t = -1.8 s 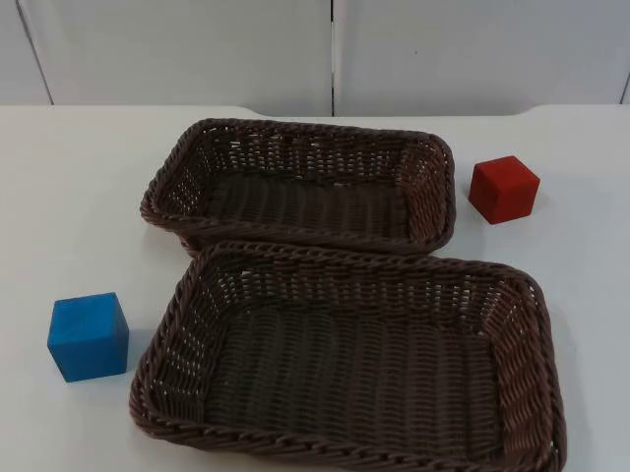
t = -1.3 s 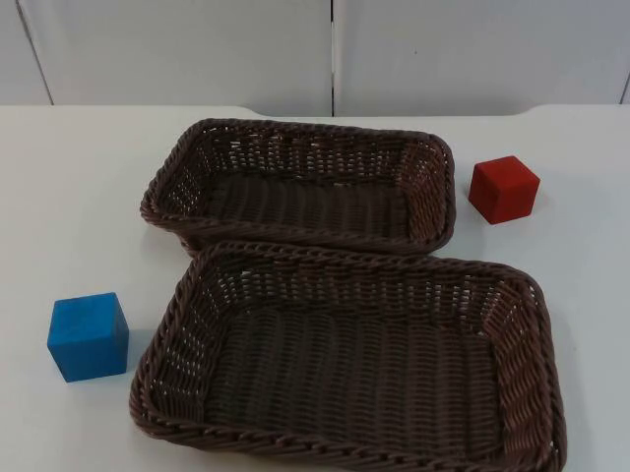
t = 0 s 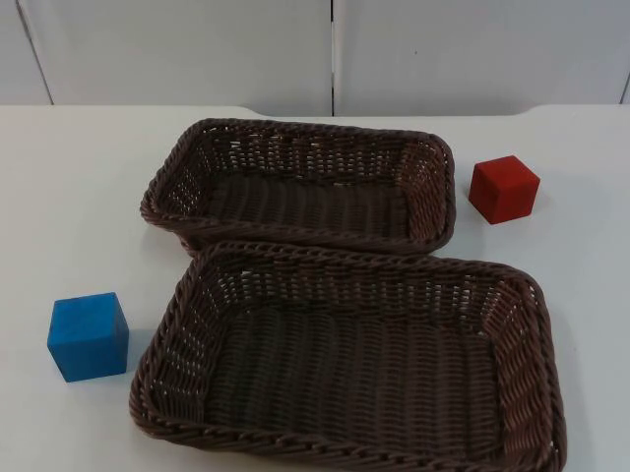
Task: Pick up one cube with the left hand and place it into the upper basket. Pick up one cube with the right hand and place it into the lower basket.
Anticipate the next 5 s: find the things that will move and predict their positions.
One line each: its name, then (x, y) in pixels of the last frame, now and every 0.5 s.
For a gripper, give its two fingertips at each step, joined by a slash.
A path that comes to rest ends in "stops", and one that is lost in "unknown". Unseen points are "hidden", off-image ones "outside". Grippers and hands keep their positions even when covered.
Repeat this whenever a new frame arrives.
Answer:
robot's left gripper: outside outside outside/(7, 180) outside/(14, 192) outside/(46, 163) outside/(49, 152) stops

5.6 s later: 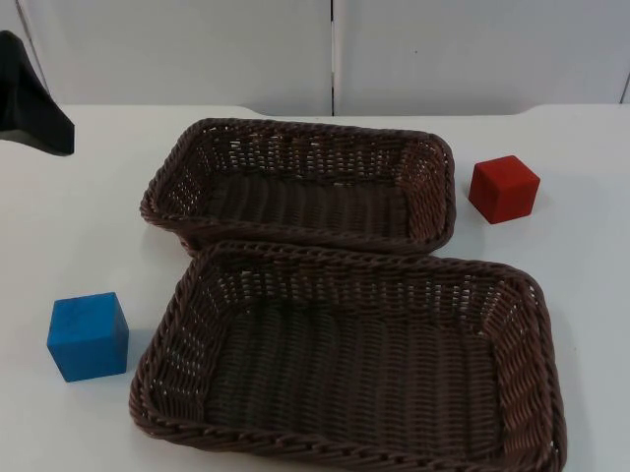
blue cube: (89, 336) (89, 336) (89, 336) (85, 337) (77, 338) (56, 258) (56, 175) (147, 165) (238, 155) (279, 180) (283, 204)
robot's left gripper: outside/(45, 142) outside/(57, 176) outside/(84, 267) (13, 323)/(106, 308) (28, 344)/(113, 331) (45, 305)/(94, 296) (14, 170)/(67, 163) (58, 78)/(107, 73) (239, 102)/(278, 101) (281, 182)/(316, 188) (276, 201)/(311, 208)

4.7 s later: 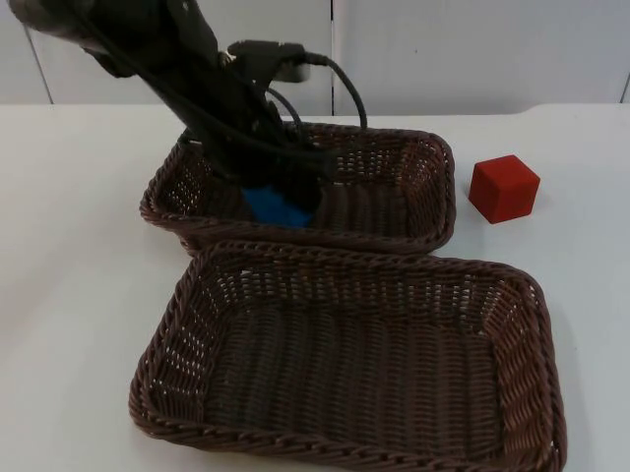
red cube: (504, 189) (504, 189) (504, 189) (504, 189) (504, 189) (504, 189) (504, 189) (504, 189) (504, 189) (507, 189) (527, 169)
robot's left gripper: (277, 196)/(311, 203) (266, 199)/(328, 210) (264, 82)/(336, 91) outside outside outside outside outside stops
robot's right gripper: outside outside outside outside outside outside (586, 135)/outside (504, 171)/(568, 154) (477, 188)/(538, 169) (480, 184)/(528, 171) (504, 166)/(536, 154)

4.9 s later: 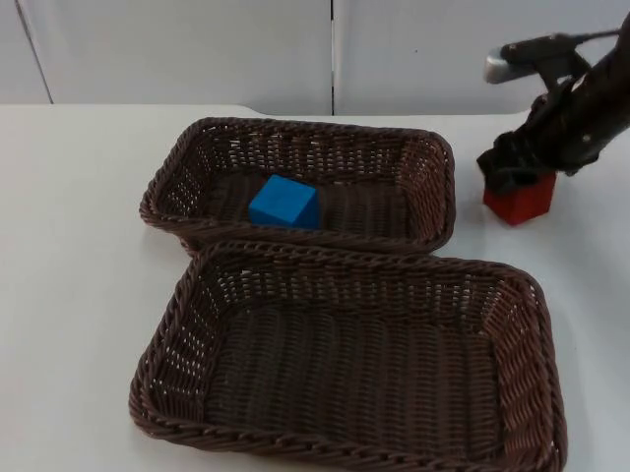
red cube: (519, 191) (562, 82) (480, 156) (397, 230) (371, 277) (359, 318) (348, 359) stops
robot's right gripper: (492, 184)/(524, 174) (531, 78)/(568, 66) (408, 166)/(443, 143) (355, 236)/(390, 206) (323, 304)/(358, 272) (313, 347)/(346, 313) (303, 369)/(356, 317) (291, 141)/(366, 95) outside outside outside

